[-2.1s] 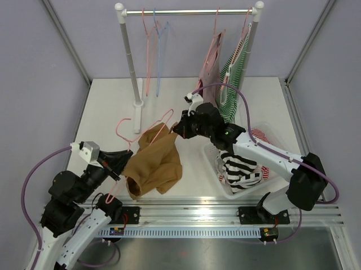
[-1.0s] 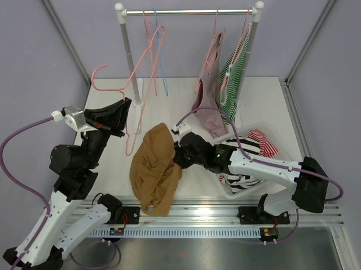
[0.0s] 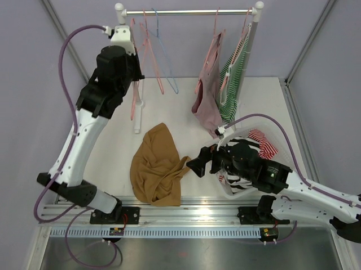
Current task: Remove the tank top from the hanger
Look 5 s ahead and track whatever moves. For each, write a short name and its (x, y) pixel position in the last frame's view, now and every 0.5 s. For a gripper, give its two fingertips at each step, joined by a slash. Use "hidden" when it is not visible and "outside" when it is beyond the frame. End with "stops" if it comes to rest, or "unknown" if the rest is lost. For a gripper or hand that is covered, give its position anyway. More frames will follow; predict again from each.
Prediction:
brown tank top: (158, 167) (158, 167) (158, 167) (158, 167) (157, 168) (167, 163) (198, 152) (227, 151) (235, 161) (234, 165) (234, 164)
pink hanger: (136, 69) (136, 56) (140, 54) (141, 51) (140, 51) (141, 50) (138, 50) stops
robot's left gripper: (137, 63)/(137, 63) (139, 47)/(139, 47) (140, 50)/(143, 50) (114, 62)/(138, 59) (104, 123)/(126, 119) (96, 142)/(119, 138) (94, 141)/(117, 136) (94, 141)/(117, 136) (94, 141)/(117, 136) (106, 132)/(128, 130) (166, 78)/(188, 83)
robot's right gripper: (188, 163)/(203, 154) (186, 171)/(199, 162) (175, 175)/(189, 166) (157, 164)/(172, 153) (154, 182)/(168, 169) (170, 172)/(171, 172) (217, 134)/(217, 134) (258, 133)/(258, 133) (233, 162)/(234, 162) (228, 148)/(247, 154) (230, 151)/(248, 152)

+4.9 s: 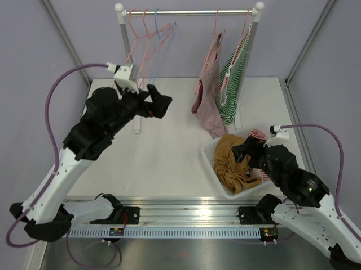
mauve tank top: (210, 90) (210, 90) (208, 91) (209, 90) (208, 88) (197, 90) (174, 116) (154, 147) (151, 160) (152, 163) (154, 162)
pink hanger: (212, 52) (212, 52) (210, 52) (212, 52) (210, 48) (198, 51) (170, 79) (143, 116) (136, 136) (137, 142) (138, 143)
robot's left gripper: (149, 93)/(170, 97) (192, 57)/(212, 64) (202, 55)/(207, 57) (210, 53)/(210, 53) (208, 48)/(209, 48) (195, 41)/(195, 41) (167, 73)/(167, 73) (139, 116)/(139, 116) (132, 138)/(132, 138) (135, 142)/(135, 142) (135, 142)/(135, 142)
robot's right gripper: (233, 147)/(252, 150) (223, 160)/(238, 158) (222, 166)/(235, 163) (223, 167)/(235, 164) (222, 167)/(235, 164) (226, 165)/(239, 162) (228, 158)/(242, 153) (212, 148)/(227, 141) (191, 145)/(202, 135) (169, 127)/(180, 121) (176, 120)/(176, 120)

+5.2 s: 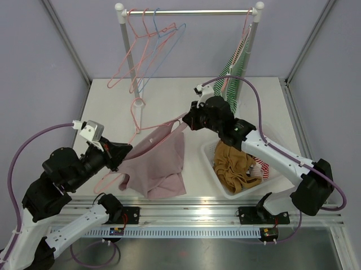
mauve tank top: (156, 161) (156, 161) (158, 158) (161, 160) (162, 167) (162, 167) (162, 167) (162, 167) (161, 167) (163, 168) (180, 158)
pink hanger: (137, 145) (140, 137) (158, 89) (166, 65) (171, 65) (171, 59) (170, 55) (169, 53) stops
robot's left gripper: (132, 145)/(132, 145) (133, 142)/(133, 142) (161, 90)/(161, 90) (159, 79)/(159, 80) (165, 72)/(165, 72) (172, 49)/(173, 49) (165, 53)/(166, 53) (146, 58)/(166, 58) (97, 111)/(120, 108) (94, 145)/(117, 141) (94, 145)/(117, 142)
robot's right gripper: (185, 118)/(185, 118) (183, 118)/(183, 118) (178, 134)/(178, 134) (184, 150)/(184, 150) (180, 156)/(197, 150) (183, 163)/(197, 156) (183, 171)/(196, 163) (173, 174)/(187, 164) (159, 177)/(173, 163) (159, 169)/(161, 167) (173, 156)/(173, 156)

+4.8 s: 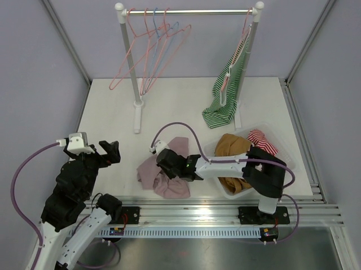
mauve tank top: (166, 169) (198, 145) (231, 139) (239, 153) (237, 157) stops
green striped tank top: (227, 87) (227, 87) (227, 87) (227, 87) (227, 87) (227, 87) (227, 87) (227, 87) (226, 88) (225, 87) (216, 84)
pink hanger: (237, 52) (237, 52) (237, 52) (237, 52) (237, 52) (237, 52) (237, 52) (236, 52) (234, 51) (231, 50) (211, 43)
robot's left gripper: (94, 145)/(117, 141) (93, 145)/(115, 142) (90, 146)/(112, 141) (90, 146)/(113, 141) (98, 123)/(121, 121) (144, 89)/(165, 92) (204, 56)/(225, 63) (225, 56)/(238, 60) (231, 55)/(233, 56) (229, 53)/(229, 53) (209, 42)/(209, 42)
robot's right gripper: (167, 169)/(168, 169) (198, 139)/(198, 139) (248, 130)/(249, 130) (245, 142)/(246, 142) (233, 159)/(237, 160) (244, 139)/(266, 146) (240, 154)/(258, 154) (234, 162)/(250, 160) (229, 166)/(244, 164) stops

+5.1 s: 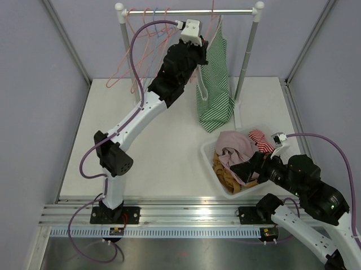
green striped tank top: (214, 83) (198, 100) (172, 126) (164, 149) (162, 154) (162, 154) (163, 154) (163, 154) (163, 155) (160, 158) (158, 161)
pink hanger: (207, 42) (187, 59) (156, 90) (145, 123) (143, 134) (142, 136) (140, 138) (140, 138) (143, 136) (149, 126) (165, 99)
robot's left gripper: (206, 42)/(206, 42) (187, 61)/(187, 61) (154, 95)/(154, 95) (137, 130)/(137, 130) (138, 142)/(138, 142) (137, 143)/(137, 143) (135, 146)/(135, 147) (134, 147)/(134, 147) (140, 144)/(140, 144) (131, 146)/(132, 147) (153, 114)/(153, 114)
robot's right gripper: (231, 166)/(246, 163) (232, 161)/(248, 157) (221, 148)/(237, 142) (188, 126)/(200, 121) (172, 114)/(179, 112) (181, 112)/(181, 112) (183, 110)/(183, 110) (182, 111)/(182, 111) (192, 110)/(192, 110) (212, 99)/(212, 99) (198, 121)/(203, 122)

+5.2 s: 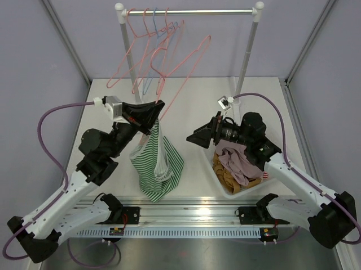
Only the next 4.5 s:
green striped tank top: (157, 162) (163, 158) (165, 161) (165, 166) stops
pink hanger: (172, 87) (180, 75) (173, 65) (167, 65) (177, 63) (184, 49) (187, 46) (188, 52) stops
robot's left gripper: (163, 102)/(163, 102) (172, 95)/(172, 95) (166, 83)/(167, 84) (163, 85)/(163, 85) (179, 69)/(179, 69) (188, 46)/(188, 46) (181, 63)/(191, 59) (119, 58)/(142, 54) (98, 139)/(121, 137) (99, 148)/(121, 146)
robot's right gripper: (187, 138)/(194, 132) (167, 143)/(174, 133) (166, 148)/(166, 148) (178, 155)/(193, 149) (200, 146)/(216, 141) (207, 154)/(221, 147) (203, 159)/(218, 152) (185, 162)/(200, 154) (165, 173)/(180, 161) (167, 173)/(172, 169)

